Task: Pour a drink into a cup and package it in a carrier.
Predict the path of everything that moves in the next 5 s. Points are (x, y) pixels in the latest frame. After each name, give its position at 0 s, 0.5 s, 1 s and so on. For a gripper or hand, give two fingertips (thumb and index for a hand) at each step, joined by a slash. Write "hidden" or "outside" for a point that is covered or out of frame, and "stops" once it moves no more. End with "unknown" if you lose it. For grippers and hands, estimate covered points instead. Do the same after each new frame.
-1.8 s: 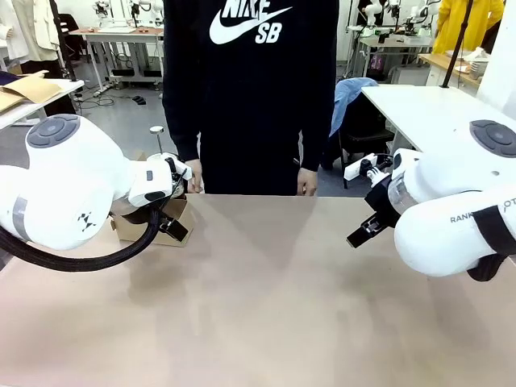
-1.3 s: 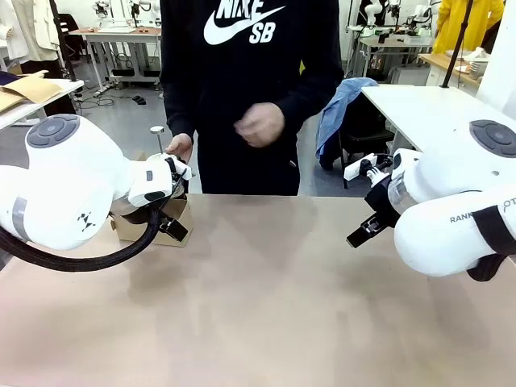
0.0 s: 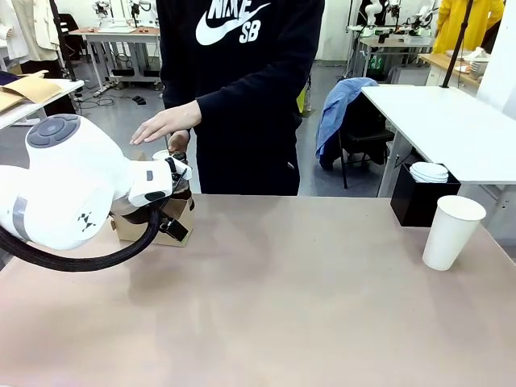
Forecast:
glass French press: (173, 180) (173, 180) (173, 180) (173, 181) (173, 181) (173, 181) (173, 181) (173, 181) (172, 158) (164, 108) (152, 84)
white paper cup: (451, 232) (451, 232) (451, 232) (451, 232) (451, 232) (451, 232) (451, 232) (451, 232) (448, 231) (443, 230) (440, 229)
hand on the right: (149, 123)/(131, 143) (150, 130)/(131, 148) (151, 131)/(131, 149) (153, 136)/(137, 150) (156, 140)/(141, 152) (154, 140)/(143, 153) (152, 142)/(144, 156) (153, 145)/(145, 157) (151, 120)/(143, 133) (145, 55)/(133, 77) (136, 20)/(121, 47)
robot's right gripper: outside outside outside outside outside (487, 216)/(492, 234) (475, 218)/(477, 235) (465, 222)/(467, 239) (452, 224)/(455, 241) (434, 225)/(438, 242) (424, 223)/(429, 239)

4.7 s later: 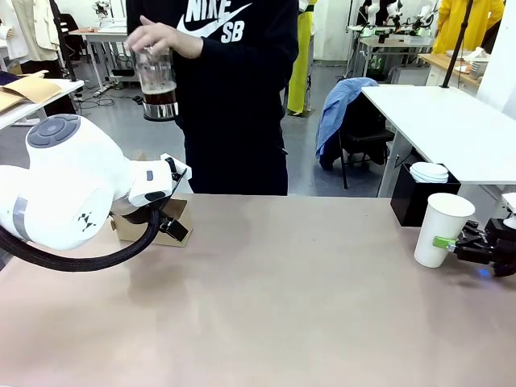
glass French press: (156, 82) (149, 85) (171, 87) (203, 90) (217, 94) (225, 100) (234, 105) (253, 109) (281, 121) (297, 129) (299, 129)
white paper cup: (442, 230) (439, 229) (436, 228) (437, 227) (418, 205) (361, 175) (333, 173) (329, 174) stops
hand on the left: outside outside outside outside (207, 67)/(204, 81) (214, 68)/(210, 84) (223, 70)/(219, 89) (239, 78)/(237, 95) (270, 91)/(269, 104) (297, 97)/(294, 109) (310, 94)/(304, 108)
hand on the right: (141, 17)/(126, 45) (133, 23)/(118, 48) (160, 31)/(143, 46) (197, 36)/(181, 49) (217, 41)/(201, 53) (228, 48)/(215, 60) (228, 61)/(231, 69) (245, 70)/(257, 73) (279, 83)/(298, 85) (299, 94)/(322, 104) (307, 95)/(330, 110)
robot's right gripper: (429, 224)/(433, 240) (422, 222)/(427, 239) (418, 224)/(423, 240) (417, 226)/(422, 240) (402, 203)/(403, 217) (343, 170)/(335, 178) (321, 169)/(312, 177) (320, 173)/(310, 181) stops

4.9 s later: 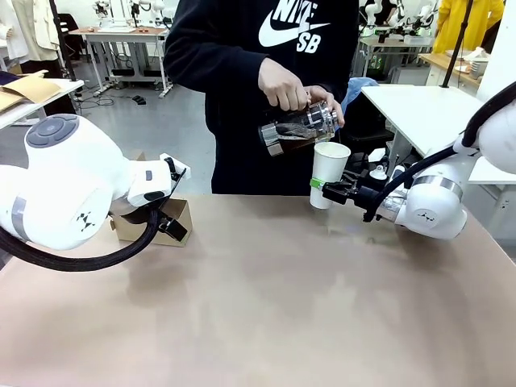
glass French press: (299, 129) (300, 127) (302, 126) (304, 125) (302, 130) (293, 143) (223, 163) (190, 172) (171, 178) (163, 181) (163, 181)
hand on the left: (309, 94)/(303, 108) (314, 93)/(309, 107) (318, 92)/(313, 105) (322, 93)/(316, 105) (312, 99)/(308, 111) (280, 114)/(280, 128) (216, 127)/(212, 137) (189, 139)/(188, 148) (174, 151)/(177, 159) (210, 184)/(207, 187) (232, 193)/(225, 197)
hand on the right: (306, 94)/(330, 110) (310, 96)/(333, 111) (314, 97)/(335, 111) (316, 99)/(336, 112) (308, 99)/(326, 111) (284, 93)/(298, 105) (220, 109)/(215, 127) (227, 118)/(222, 133) (254, 124)/(255, 134) (334, 159)/(340, 164) (348, 172)/(353, 177)

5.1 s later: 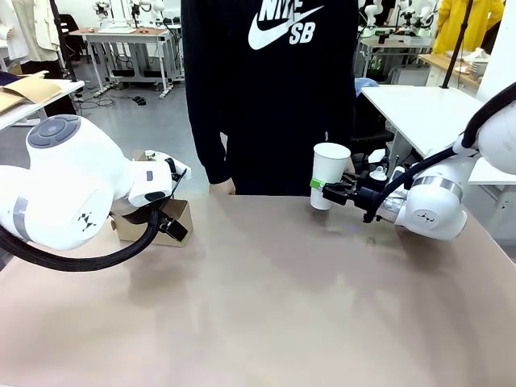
white paper cup: (328, 176) (327, 176) (327, 176) (327, 176) (327, 176) (327, 177) (328, 177) (328, 177) (328, 177) (332, 168) (349, 115)
white plastic lid: hidden hidden hidden (366, 110) (331, 148) (332, 152) (332, 152) (332, 152) (332, 152) (337, 140) (355, 78)
hand on the left: (234, 193)/(227, 198) (252, 192)/(248, 195) (293, 185)/(296, 189) (307, 165)/(313, 198) (313, 164)/(315, 196) (314, 164)/(315, 195) (299, 170)/(298, 196) (231, 193)/(221, 195) (208, 192)/(195, 193) (153, 150)/(162, 159) (160, 150)/(169, 160)
hand on the right: (346, 173)/(351, 177) (421, 151)/(436, 146) (410, 164)/(426, 166) (352, 102)/(373, 106) (314, 140)/(326, 154) (312, 145)/(317, 158) (320, 148)/(326, 158) (351, 170)/(358, 175) outside outside (335, 192)/(340, 196)
robot's right gripper: (320, 173)/(310, 181) (320, 173)/(310, 181) (320, 173)/(310, 181) (320, 173)/(310, 181) (320, 173)/(311, 181) (321, 174)/(311, 182) (321, 174)/(311, 182) (321, 174)/(311, 182) (321, 174)/(311, 182) (324, 166)/(314, 173) (340, 111)/(330, 119)

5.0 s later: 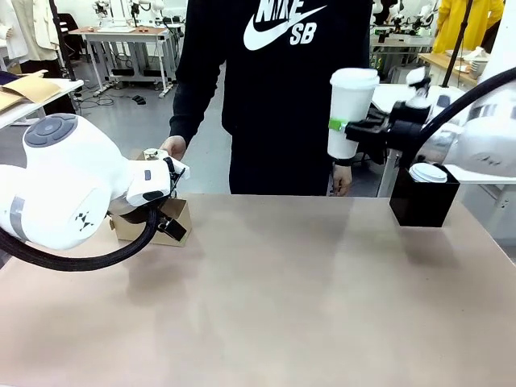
glass French press: (164, 178) (223, 171) (323, 138) (389, 102) hidden hidden hidden hidden hidden hidden hidden
white paper cup: (349, 115) (367, 79) stops
white plastic lid: (355, 78) (373, 31) stops
hand on the left: (160, 150)/(169, 160) (224, 136)/(214, 151) (307, 117)/(310, 132) (352, 89)/(355, 101) outside outside outside outside outside outside outside
hand on the right: (335, 192)/(340, 196) (328, 179)/(324, 183) outside outside outside outside outside outside outside outside outside
robot's left gripper: (183, 240)/(157, 221) (183, 240)/(157, 222) (183, 240)/(157, 222) (183, 240)/(157, 222) (180, 234)/(153, 216) (150, 179)/(118, 163) (153, 151)/(116, 141) (151, 165)/(115, 159) (144, 166)/(133, 164) (143, 168)/(139, 167) (142, 170)/(142, 170)
robot's right gripper: (340, 111)/(330, 119) (349, 78)/(339, 89) stops

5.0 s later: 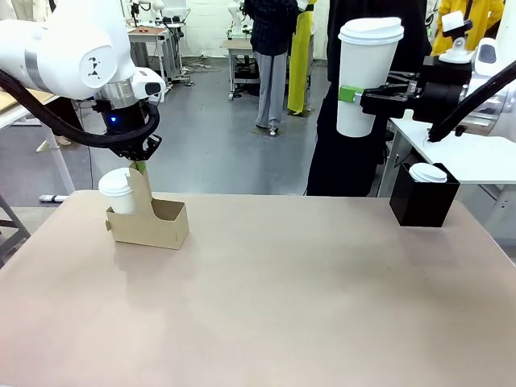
white paper cup: (366, 79) (366, 79) (366, 79) (366, 79) (366, 79) (366, 80) (365, 82) (364, 83) (360, 106) (347, 157) (343, 164)
white plastic lid: (371, 31) (371, 31) (371, 31) (371, 31) (371, 31) (371, 31) (370, 33) (369, 34) (366, 59) (354, 116) (348, 124)
brown cardboard cup carrier: (148, 215) (148, 214) (173, 204) (237, 219) (253, 247) (259, 259) (259, 262) stops
white lidded paper cup: (123, 202) (123, 200) (146, 187) (209, 206) (227, 235) (234, 249) (234, 252) (234, 256) stops
hand on the left: outside outside (358, 143)/(360, 149) (372, 142)/(377, 147) (377, 144)/(382, 148) (379, 146)/(384, 150) (380, 148)/(385, 152) (380, 150)/(385, 155) (375, 147)/(381, 152) outside (307, 129)/(302, 131)
robot's left gripper: (142, 170)/(142, 170) (144, 169)/(142, 169) (166, 151)/(165, 151) (231, 165)/(230, 165) (258, 193)/(257, 194) (263, 222)/(262, 222) (262, 221)/(261, 221) (279, 218)/(245, 216) (280, 181)/(235, 178) (237, 183)/(199, 171) (225, 192)/(190, 176)
robot's right gripper: (348, 79)/(339, 90) (348, 79)/(339, 90) (348, 79)/(339, 90) (348, 79)/(339, 90) (348, 79)/(339, 90) (348, 79)/(339, 90) (348, 79)/(339, 90) (348, 79)/(339, 90) (338, 108)/(339, 121) (322, 155)/(334, 170) (317, 163)/(329, 178)

